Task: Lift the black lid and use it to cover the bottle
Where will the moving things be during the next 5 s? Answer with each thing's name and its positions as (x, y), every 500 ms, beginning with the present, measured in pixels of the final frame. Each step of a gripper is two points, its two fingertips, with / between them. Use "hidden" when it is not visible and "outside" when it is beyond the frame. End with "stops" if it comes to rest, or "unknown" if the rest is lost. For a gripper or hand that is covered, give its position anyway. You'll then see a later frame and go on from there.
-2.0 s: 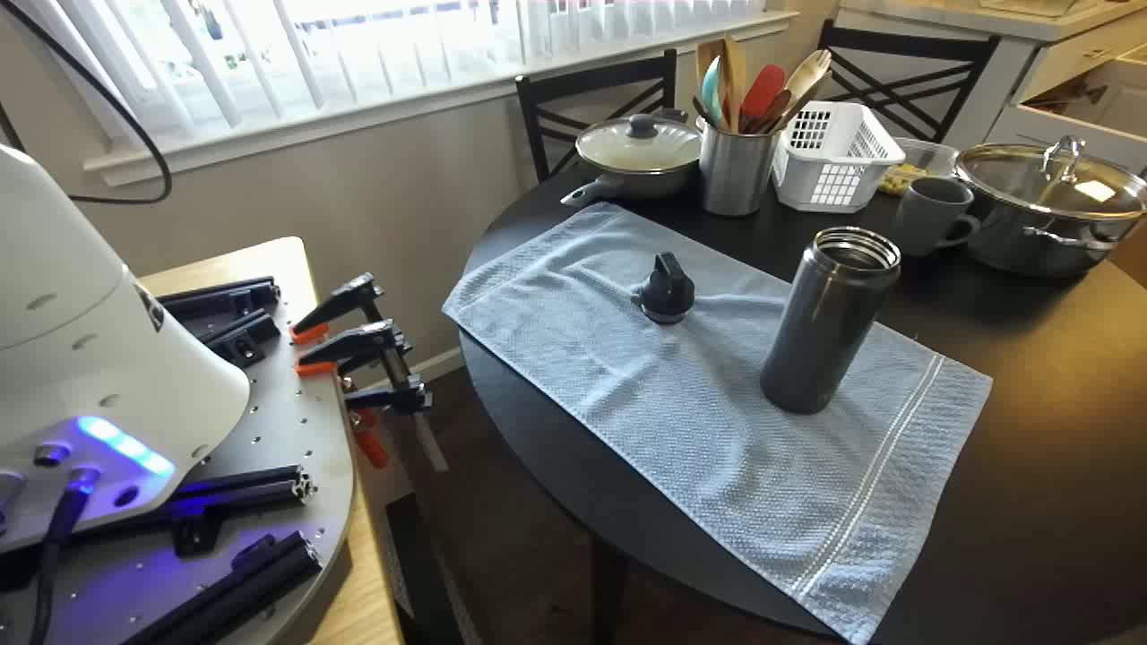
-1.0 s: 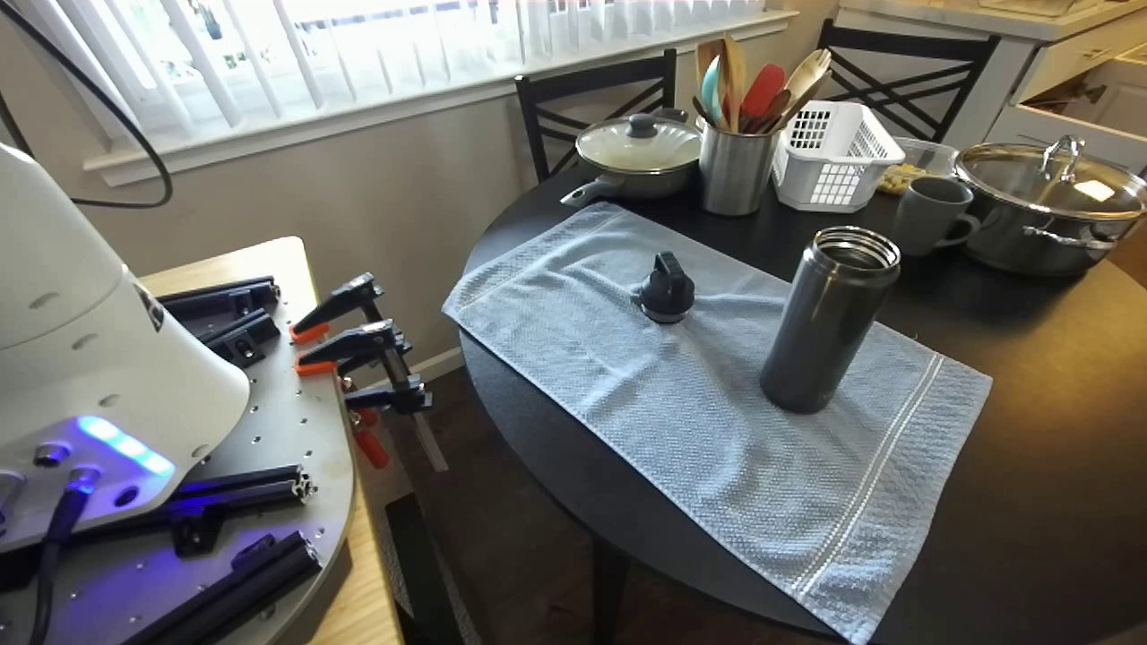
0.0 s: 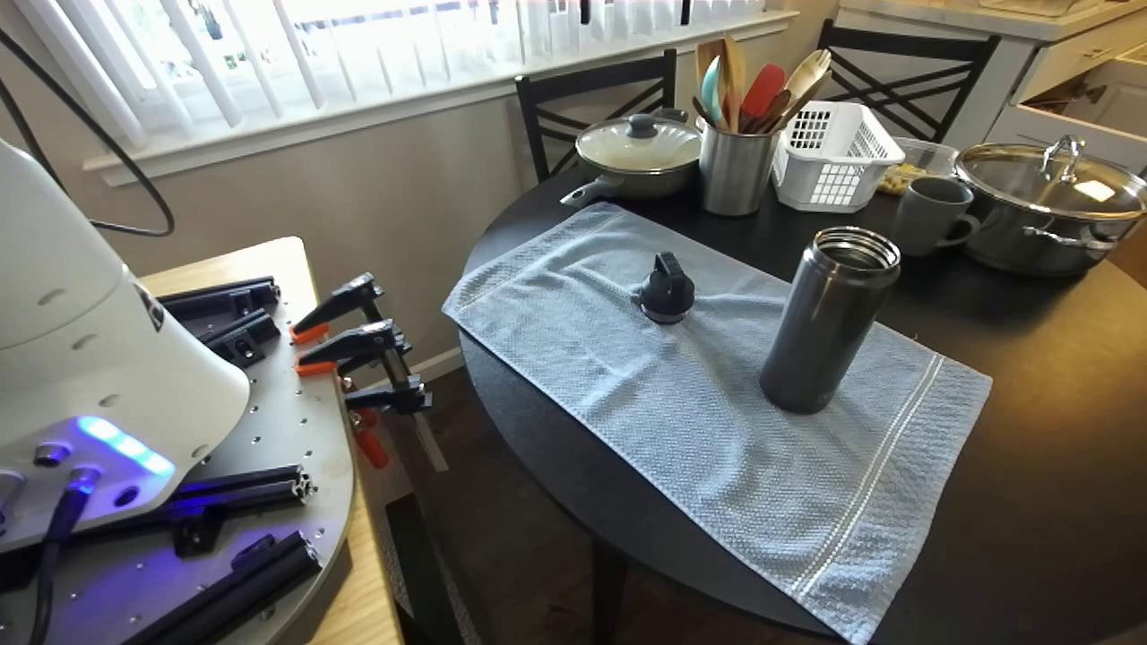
gripper: (681, 24)/(592, 23) (686, 21)/(596, 24) (697, 76)/(624, 100) (673, 225)/(608, 232) (720, 227)/(656, 238) (713, 246)/(654, 255) (740, 223)/(683, 233) (718, 234)/(665, 243) (699, 253)/(646, 260) (691, 268)/(638, 275) (698, 271)/(640, 276)

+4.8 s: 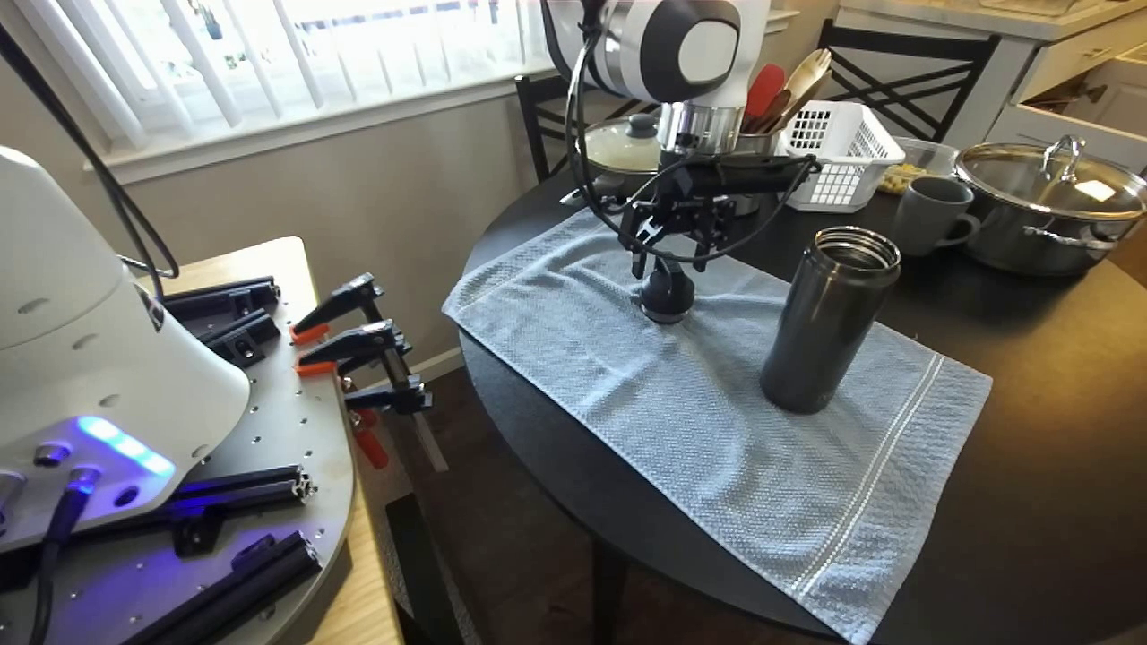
black bottle lid: (667, 292) (667, 292) (667, 291) (673, 285) (700, 269) (764, 202) (823, 156) (860, 141) (870, 166) (872, 187) (873, 201)
gripper: (696, 271)/(640, 277) (699, 272)/(642, 276) (688, 273)/(659, 275) (681, 268)/(666, 269) (713, 247)/(697, 249) (781, 154)/(762, 159) (836, 124)/(813, 130) (880, 101)/(853, 107) (897, 127)/(869, 128) (905, 159)/(876, 158) (908, 168)/(879, 166)

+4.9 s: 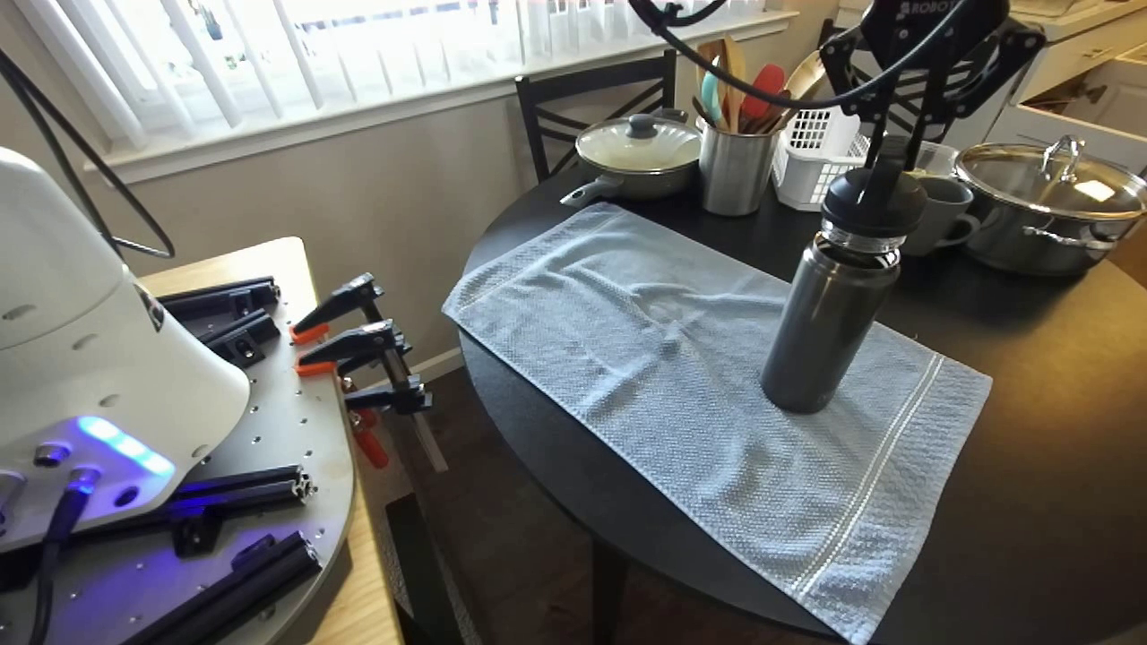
black bottle lid: (873, 201) (872, 203) (871, 205) (868, 209) (865, 214) (864, 220) stops
gripper: (905, 168)/(876, 166) (908, 174)/(880, 172) (903, 174)/(876, 173) (898, 178)/(870, 175) (899, 180)/(872, 177) (890, 197)/(862, 194) (894, 200)/(866, 197) (894, 198)/(867, 195) (896, 200)/(862, 197) (928, 198)/(838, 189) (969, 158)/(848, 153)

